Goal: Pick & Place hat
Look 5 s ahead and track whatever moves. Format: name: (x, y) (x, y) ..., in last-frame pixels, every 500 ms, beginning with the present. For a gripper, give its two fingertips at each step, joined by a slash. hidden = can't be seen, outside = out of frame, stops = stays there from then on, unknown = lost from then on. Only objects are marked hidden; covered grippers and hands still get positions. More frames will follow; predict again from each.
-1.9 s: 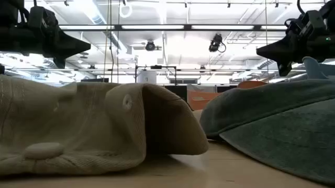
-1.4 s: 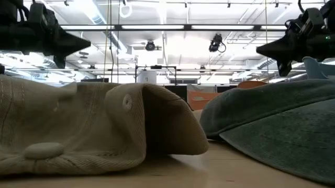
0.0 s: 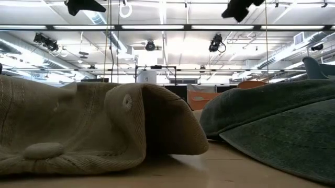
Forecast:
tan baseball cap: (222, 117) (222, 117) (224, 111) (226, 104) hidden hidden hidden hidden hidden hidden hidden
robot's left gripper: (106, 10)/outside (107, 11)/(109, 1) (107, 11)/(109, 1) (107, 11)/(109, 2) (107, 11)/(109, 1) (107, 11)/(109, 1) (107, 11)/(109, 1) (107, 11)/(109, 1) (107, 11)/outside (105, 5)/outside (107, 9)/outside
robot's right gripper: (228, 8)/(222, 17) (237, 84)/(226, 85) (234, 112)/(225, 110) (231, 96)/(231, 96) (245, 18)/(244, 18) outside outside outside outside outside outside/(302, 5)

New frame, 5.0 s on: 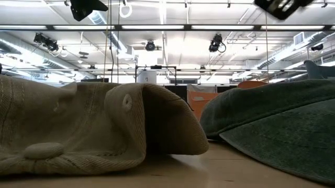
dark green baseball cap: (285, 127) (281, 131) (276, 107) (264, 30) (228, 44) (227, 75) (230, 96) hidden hidden hidden hidden
robot's left gripper: (107, 9)/outside (107, 9)/outside (107, 9)/outside (107, 9)/outside (107, 9)/outside (108, 9)/outside (108, 9)/outside (108, 9)/outside (108, 9)/outside (106, 12)/outside (104, 29)/(106, 20)
robot's right gripper: outside/(302, 5) outside/(288, 94) (325, 101)/(317, 104) (250, 11)/(249, 12) (230, 35)/(230, 35) (229, 64)/(229, 64) (235, 93)/(235, 93) (238, 97)/(235, 96) (239, 98)/(234, 96) (242, 89)/(236, 87) (262, 73)/(256, 74)

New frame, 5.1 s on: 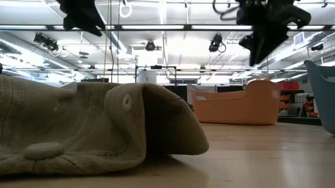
dark green baseball cap: hidden hidden hidden hidden (165, 60) (175, 50) (182, 57) (178, 62) (193, 74) (204, 63) (239, 63)
robot's left gripper: (101, 36)/(105, 29) (105, 54)/(108, 49) (107, 97)/(108, 96) (112, 109)/(112, 109) (151, 60)/(151, 60) (165, 38)/(165, 38) (169, 45)/(169, 44) (168, 47)/(168, 47) (169, 45)/(169, 43) (167, 51)/(167, 46) (167, 52)/(167, 47)
robot's right gripper: (256, 64)/(251, 66) (228, 34)/(226, 40) (220, 27)/(217, 37) (220, 27)/(216, 39) (192, 12)/(189, 23) (176, 19)/(172, 28) (186, 40)/(180, 46) (186, 48)/(185, 49) (194, 60)/(194, 60) (208, 46)/(208, 47) (239, 50)/(239, 50)

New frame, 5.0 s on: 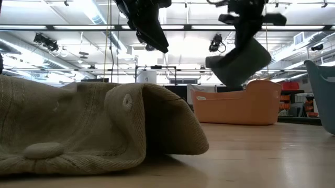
dark green baseball cap: (239, 63) (236, 81) (237, 91) (237, 94) stops
robot's left gripper: (167, 52)/(167, 47) (166, 53)/(167, 48) (165, 58)/(167, 54) (164, 58)/(165, 54) (140, 50)/(142, 43) (85, 38)/(84, 27) outside outside outside outside outside
robot's right gripper: (239, 50)/(239, 50) (246, 75)/(246, 75) (254, 92)/(251, 91) (253, 91)/(245, 90) (253, 70)/(247, 69) (232, 31)/(231, 35) outside outside/(214, 2) outside/(210, 6) outside/(209, 8) (200, 6)/(198, 15)

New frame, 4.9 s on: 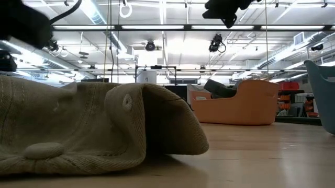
khaki baseball cap: (93, 126) (107, 125) stops
dark green baseball cap: hidden (107, 44) (147, 60) (154, 65) (169, 75) (198, 61) (220, 41) (233, 74) (234, 77) (234, 79) (234, 82)
robot's left gripper: outside (105, 29)/(105, 28) (142, 57)/(142, 57) (158, 43)/(158, 43) (163, 49)/(162, 45) (151, 59)/(153, 55) (147, 60)/(148, 57) (147, 61)/(148, 57) (146, 61)/(148, 57) (143, 62)/(145, 59) (149, 47)/(151, 41)
robot's right gripper: (205, 7)/(203, 16) outside (158, 18)/(155, 25) (168, 49)/(164, 53) (177, 71)/(177, 71) (206, 54)/(205, 54) (225, 32)/(225, 32) (240, 65)/(240, 65) (248, 95)/(247, 95) (253, 95)/(246, 93) (258, 76)/(251, 72)

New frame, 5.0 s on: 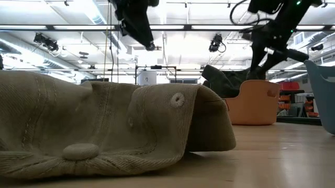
khaki baseball cap: (107, 125) (107, 125) (107, 125) (107, 125) (107, 125) (107, 125) (107, 125) (107, 125) (107, 125) (106, 131) (119, 96)
robot's left gripper: (149, 47)/(151, 41) (153, 24)/(154, 16) (153, 24)/(154, 17) (148, 21)/(149, 14) (95, 13)/(96, 5) (84, 36)/(87, 30) (120, 44)/(120, 29) (114, 65)/(110, 49) (127, 78)/(118, 68) (114, 108)/(106, 104) (133, 85)/(133, 85)
robot's right gripper: (258, 76)/(251, 72) (239, 59)/(238, 59) (241, 100)/(241, 100) (234, 78)/(234, 78) (226, 21)/(226, 21) outside/(220, 1) (212, 4)/(210, 12) (204, 17)/(203, 25) (199, 28)/(197, 35) (204, 22)/(200, 30) (201, 16)/(197, 25)

